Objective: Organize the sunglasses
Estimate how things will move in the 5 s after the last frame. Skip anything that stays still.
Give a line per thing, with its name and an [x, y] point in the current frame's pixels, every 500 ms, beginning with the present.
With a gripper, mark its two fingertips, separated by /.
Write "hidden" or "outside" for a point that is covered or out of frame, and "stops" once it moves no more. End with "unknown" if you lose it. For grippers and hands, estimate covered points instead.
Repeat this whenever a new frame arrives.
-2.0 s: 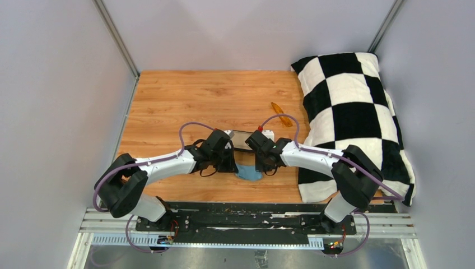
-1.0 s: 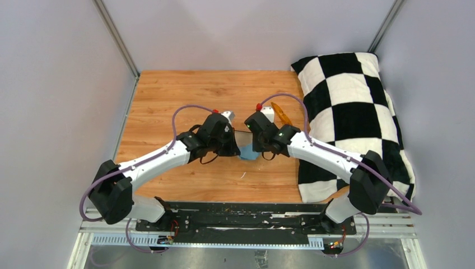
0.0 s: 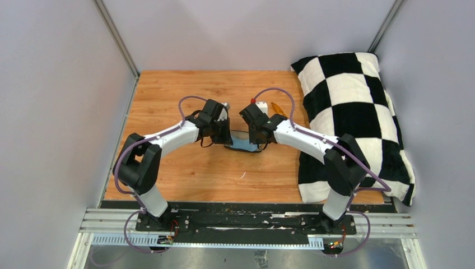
robot's left gripper: [232, 143]/[232, 143] [233, 146]/[233, 146] [230, 152]/[230, 152] [229, 153]/[229, 153] [229, 154]/[229, 154] [225, 151]/[230, 151] [221, 153]/[230, 153] [225, 153]/[231, 152] [229, 151]/[229, 151] stops
robot's right gripper: [256, 140]/[256, 140] [258, 148]/[258, 148] stops

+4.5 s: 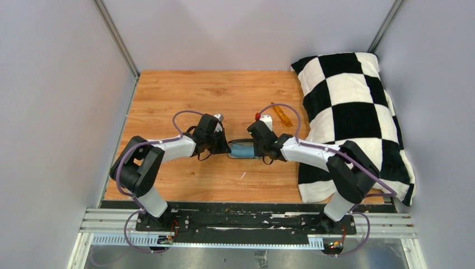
blue cleaning cloth: [244, 151] [245, 151] [245, 151] [246, 151] [247, 151] [247, 153] [244, 155] [243, 156] [243, 156] [242, 157] [233, 154]
black glasses case: [245, 149] [245, 149] [246, 149] [246, 149] [247, 149] [247, 150] [244, 152] [243, 153] [243, 153] [243, 154] [234, 151]
orange sunglasses: [281, 114] [281, 114] [281, 114] [281, 114] [281, 114] [281, 114] [281, 114] [281, 114] [282, 123] [282, 135] [277, 149]
robot's left gripper: [230, 151]/[230, 151] [230, 151]/[230, 151] [230, 151]/[230, 151] [231, 152]/[231, 152] [231, 152]/[231, 152] [230, 152]/[230, 152] [226, 155]/[227, 155] [226, 157]/[226, 157] [226, 157]/[227, 157] [226, 156]/[226, 156] [216, 156]/[216, 156]
robot's right gripper: [256, 150]/[261, 150] [256, 150]/[258, 150] [256, 155]/[257, 155] [256, 153]/[258, 152] [258, 147]/[263, 146] [277, 120]/[286, 119] [273, 112]/[285, 109] [277, 116]/[289, 111] [279, 117]/[284, 115] [278, 138]/[282, 137] [271, 153]/[284, 148]

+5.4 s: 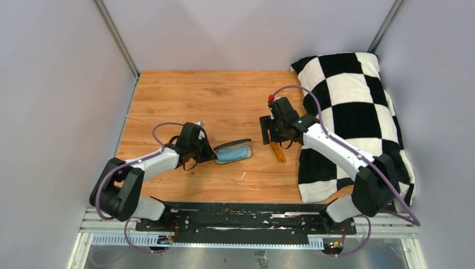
blue cleaning cloth: [232, 154] [225, 151] [224, 148] [226, 143] [226, 144] [226, 146] [226, 148] [228, 152] [231, 158] stops
black glasses case: [233, 151] [225, 148] [224, 145] [225, 140] [225, 141] [225, 143] [225, 145] [227, 149] [230, 156] stops
robot's left gripper: [216, 157]/[216, 157] [209, 156]/[209, 156] [210, 156]/[210, 156] [212, 152]/[212, 152] [211, 153]/[211, 153] [210, 155]/[210, 155] [205, 163]/[212, 158] [200, 152]/[214, 147] [209, 151]/[223, 150] [218, 152]/[229, 151] [220, 154]/[227, 152]
robot's right gripper: [264, 140]/[280, 137] [248, 147]/[261, 149] [238, 142]/[250, 147] [238, 139]/[245, 143] [239, 137]/[242, 139] [240, 140]/[240, 140] [241, 145]/[242, 145] [240, 140]/[241, 140] [240, 148]/[240, 148] stops

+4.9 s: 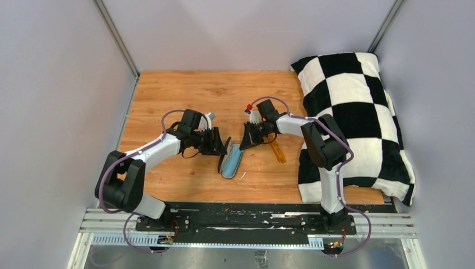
orange sunglasses: [277, 149] [277, 149] [277, 149] [277, 149] [273, 151] [268, 153] [266, 153] [266, 153] [261, 150] [260, 149] [261, 157]
robot's right gripper: [241, 149]/[241, 149] [240, 145]/[245, 144] [260, 136]/[277, 132] [270, 151]/[283, 146] [266, 153]/[277, 149] [255, 146]/[267, 142] [267, 149]/[279, 149] [268, 152]/[279, 151] [254, 147]/[265, 146] [253, 134]/[262, 131] [259, 139]/[266, 137]

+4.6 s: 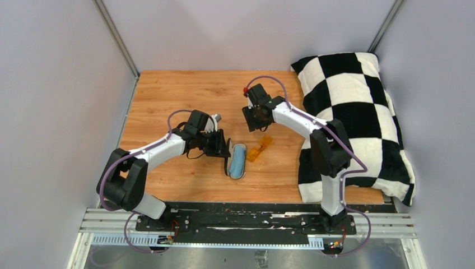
orange sunglasses: [260, 149] [262, 159] [263, 169] [265, 173] [264, 174] [265, 171] [269, 169] stops
robot's right gripper: [251, 130]/[259, 127] [263, 146]/[271, 145] [272, 168]/[284, 166] [258, 163]/[273, 160] [255, 180]/[272, 172] [269, 178]/[287, 170] [276, 169]/[295, 163] [261, 163]/[279, 159] [261, 170]/[274, 164] [263, 169]/[272, 165] [263, 166]/[272, 163]

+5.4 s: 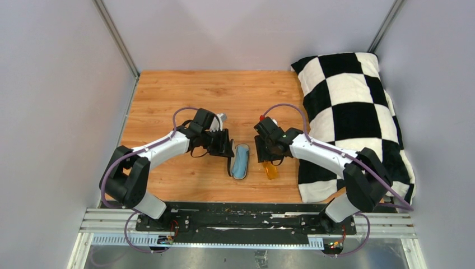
orange sunglasses: [268, 164] [258, 160] [250, 162] [246, 163] [245, 163] [242, 164] stops
robot's right gripper: [260, 160]/[269, 159] [249, 154]/[258, 154] [239, 155]/[248, 158] [239, 157]/[247, 160] [238, 157]/[247, 160] [236, 157]/[247, 160] [237, 154]/[247, 157] [244, 169]/[248, 169] [238, 182]/[241, 181] stops

